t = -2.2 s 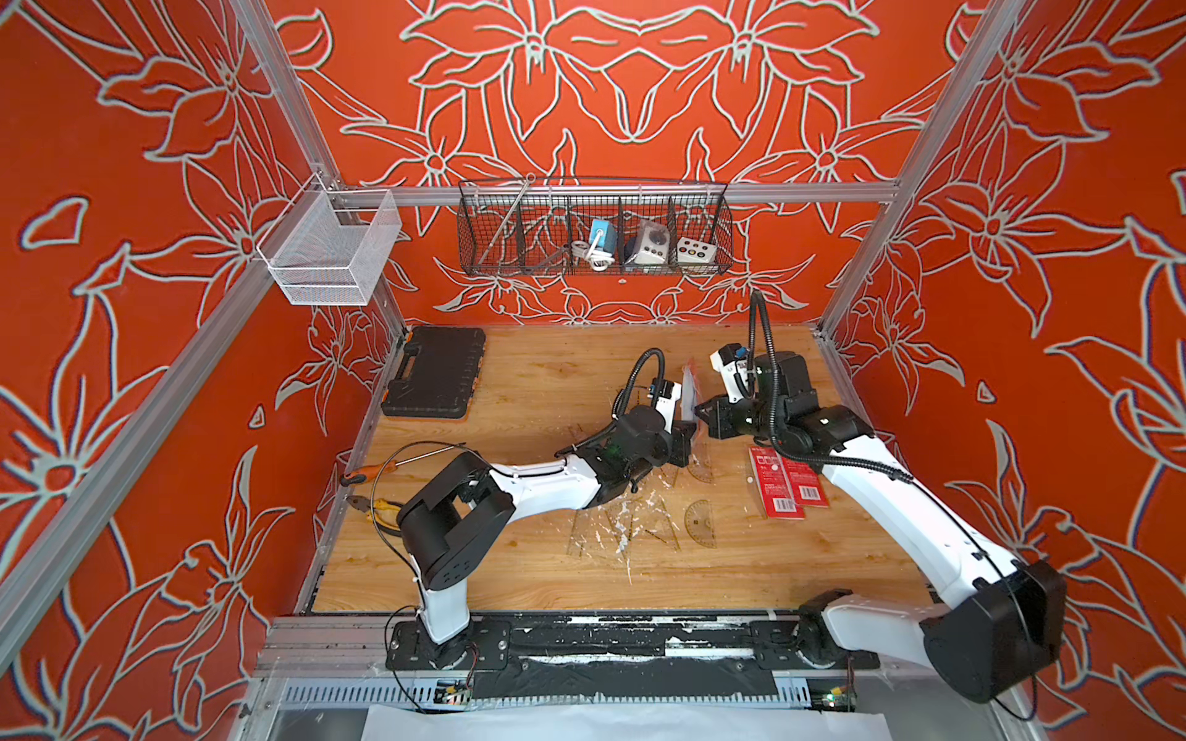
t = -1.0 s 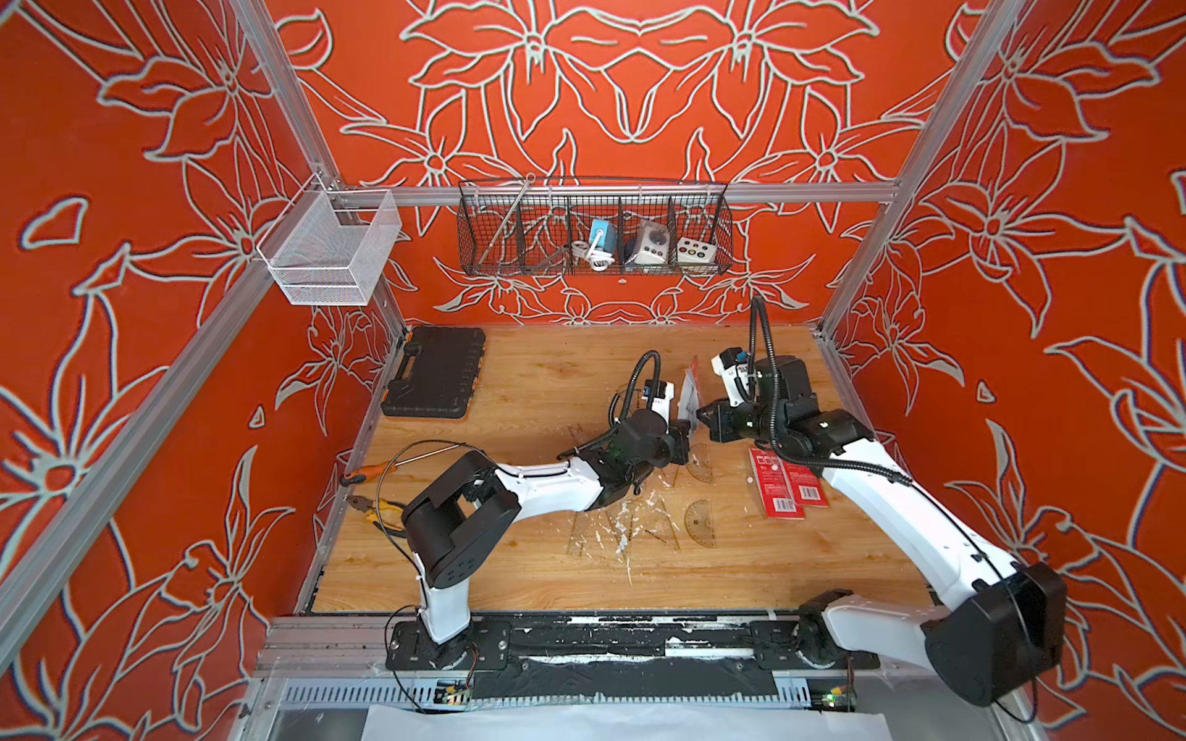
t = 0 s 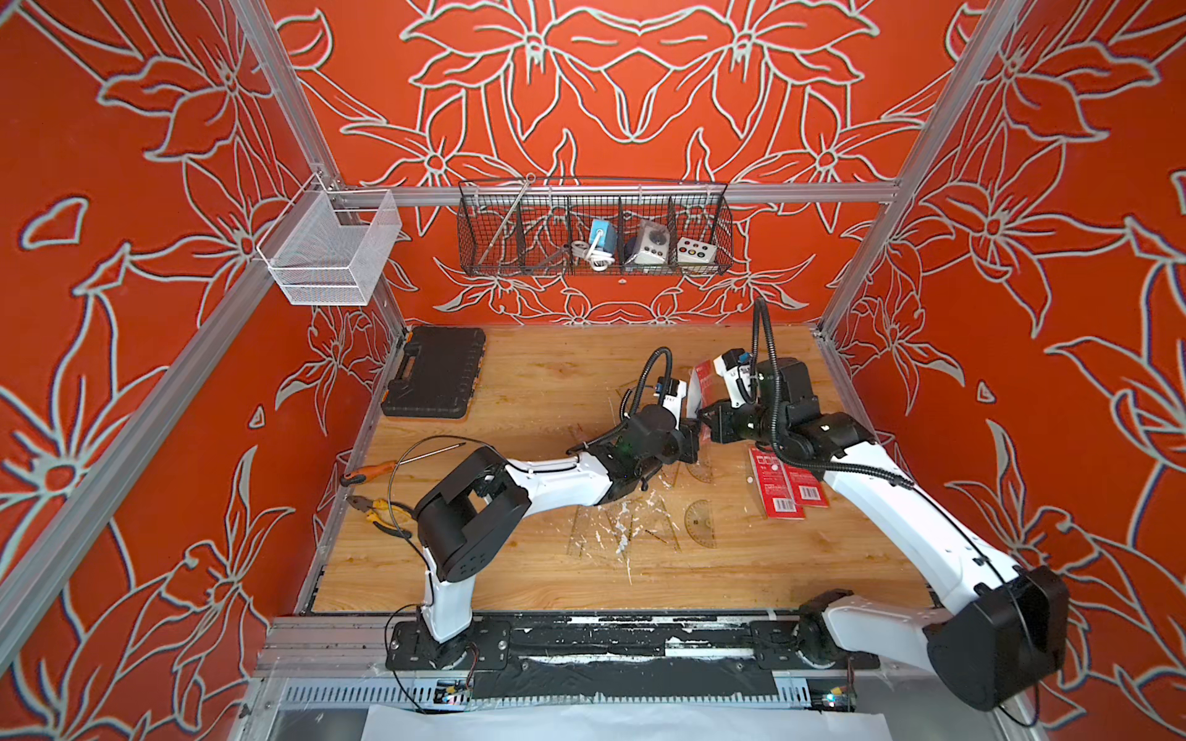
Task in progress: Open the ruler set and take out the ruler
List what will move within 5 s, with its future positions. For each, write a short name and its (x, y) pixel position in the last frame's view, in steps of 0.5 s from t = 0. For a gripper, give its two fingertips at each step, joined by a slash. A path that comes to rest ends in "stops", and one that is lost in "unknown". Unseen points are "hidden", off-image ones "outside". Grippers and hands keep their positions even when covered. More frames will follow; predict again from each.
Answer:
red ruler set pouch: (697, 400) (701, 404) (706, 408) (713, 391) (725, 392) (728, 394) (725, 395) (714, 394) (704, 395) stops
clear triangle ruler: (697, 400) (701, 404) (706, 408) (713, 391) (725, 392) (728, 394) (725, 395) (714, 394) (704, 395) stops
clear straight ruler: (697, 400) (701, 404) (706, 408) (713, 391) (725, 392) (728, 394) (725, 395) (714, 394) (704, 395) stops
robot's left gripper: (699, 423)/(700, 423) (687, 427)/(687, 427) (683, 411)/(683, 411) (677, 400)/(677, 400) (693, 402)/(693, 401) (689, 403)/(691, 402) (674, 398)/(679, 397) (690, 403)/(690, 403) (690, 415)/(691, 415) stops
robot's right gripper: (699, 413)/(700, 413) (702, 416)/(703, 415) (710, 414)/(712, 413) (719, 394)/(721, 394) (732, 393)/(733, 393) (733, 396)/(734, 396) (731, 398)/(733, 398) (718, 399)/(720, 398) (707, 402)/(709, 402) stops

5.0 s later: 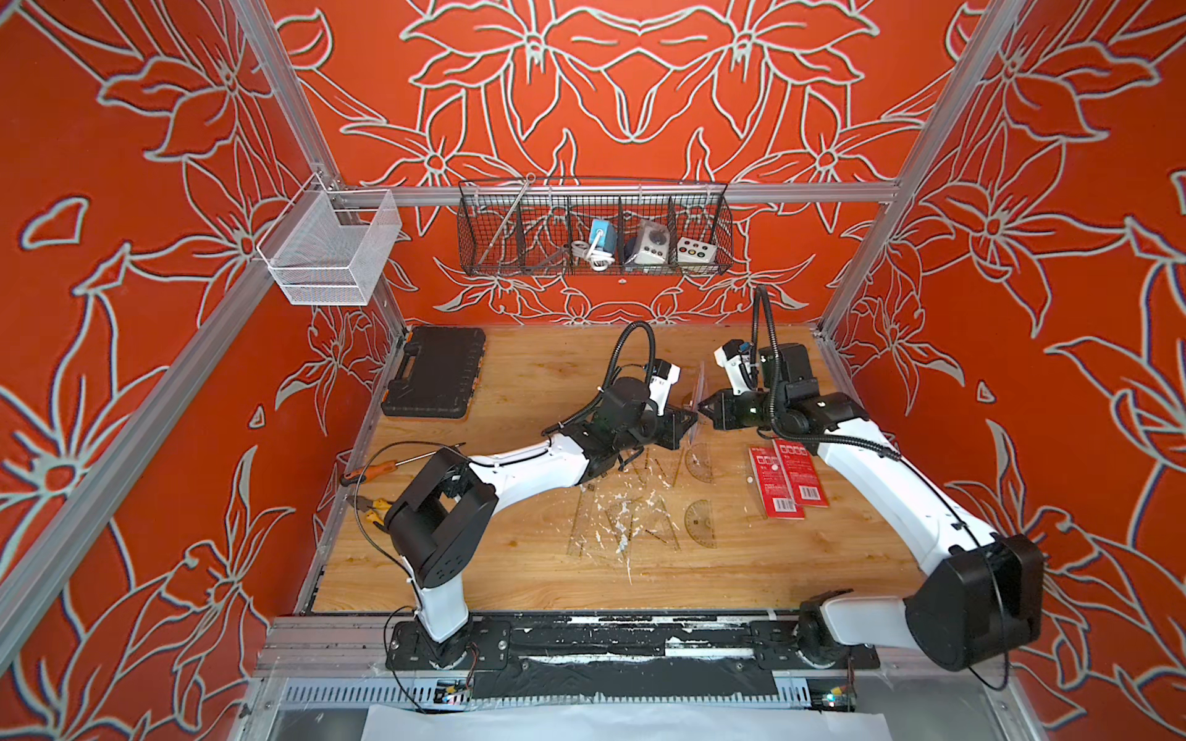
red ruler set pouch: (699, 402) (695, 402) (693, 400) (693, 398) (699, 400) (708, 400) (716, 401) stops
clear triangle ruler: (699, 402) (695, 402) (693, 400) (693, 398) (697, 400) (686, 391) (675, 385) (663, 395) stops
clear straight ruler: (699, 402) (695, 402) (693, 400) (693, 398) (699, 400) (708, 400) (716, 401) stops
robot's left gripper: (697, 417)/(697, 418) (693, 421)/(694, 421) (687, 423)/(695, 425) (688, 416)/(697, 418) (697, 413)/(697, 413) (692, 406)/(693, 406) (662, 381)/(662, 381) (658, 396)/(658, 396) (653, 386)/(653, 386) (647, 399)/(650, 397) (656, 373)/(662, 372)
robot's right gripper: (699, 407)/(701, 407) (698, 407)/(699, 407) (697, 408)/(699, 408) (695, 406)/(697, 406) (698, 406)/(699, 406) (705, 410)/(707, 409) (720, 406)/(722, 405) stops

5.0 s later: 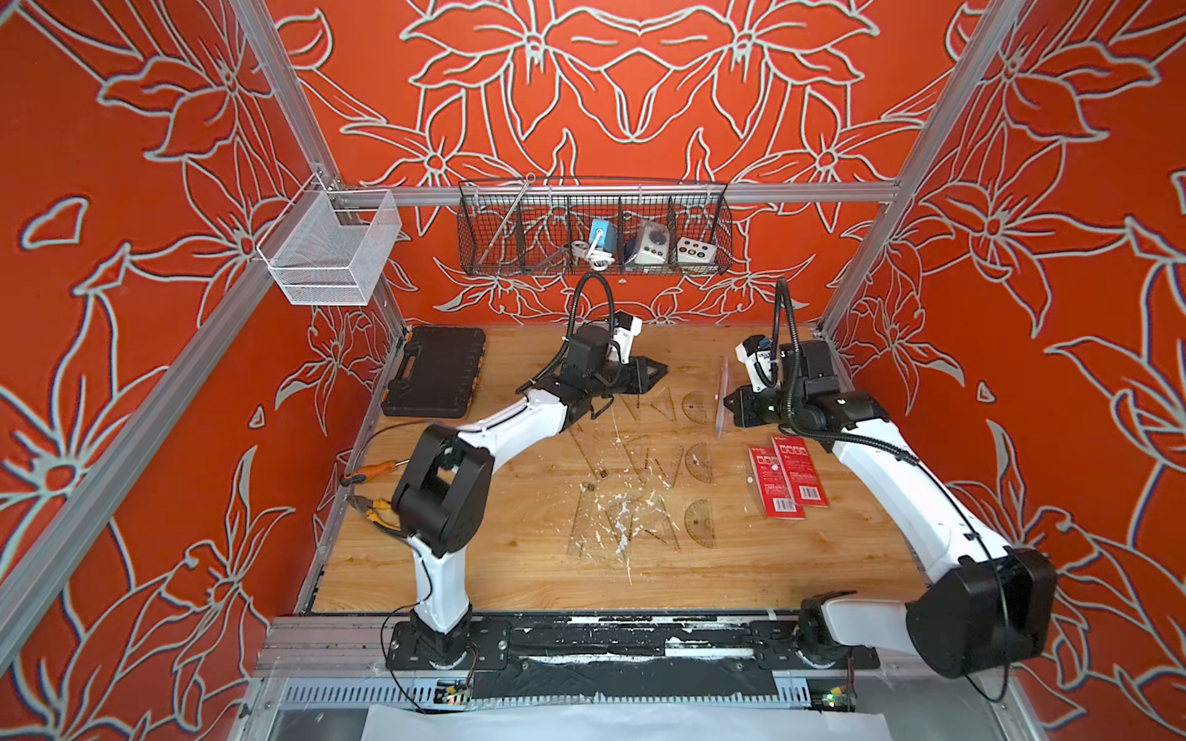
robot's left gripper: (662, 370)/(667, 370) (694, 405)/(694, 406) (702, 415)/(702, 416) (702, 409)/(702, 409) (691, 414)/(694, 414) (696, 403)/(697, 403) (715, 418)/(715, 418) stops

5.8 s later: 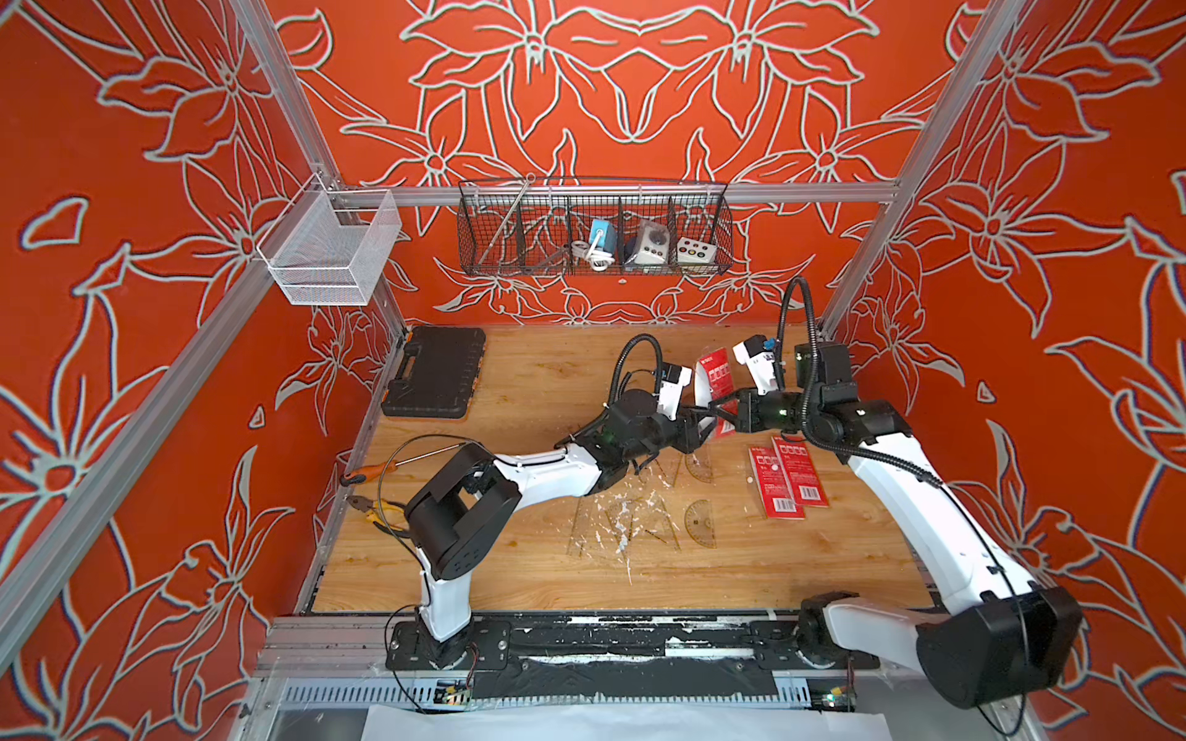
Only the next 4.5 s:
red ruler set pouch: (715, 393) (718, 393) (720, 393) (723, 393) (726, 393) (727, 395) (729, 399) (726, 400) (725, 408) (725, 417)
robot's left gripper: (709, 412)/(722, 418) (713, 409)/(724, 415) (718, 403)/(730, 408) (721, 400)/(729, 404) (729, 398)/(735, 401) (729, 401)/(736, 405) (735, 404)/(739, 407) (741, 406)/(741, 406) (728, 417)/(728, 417) (706, 400)/(706, 400)

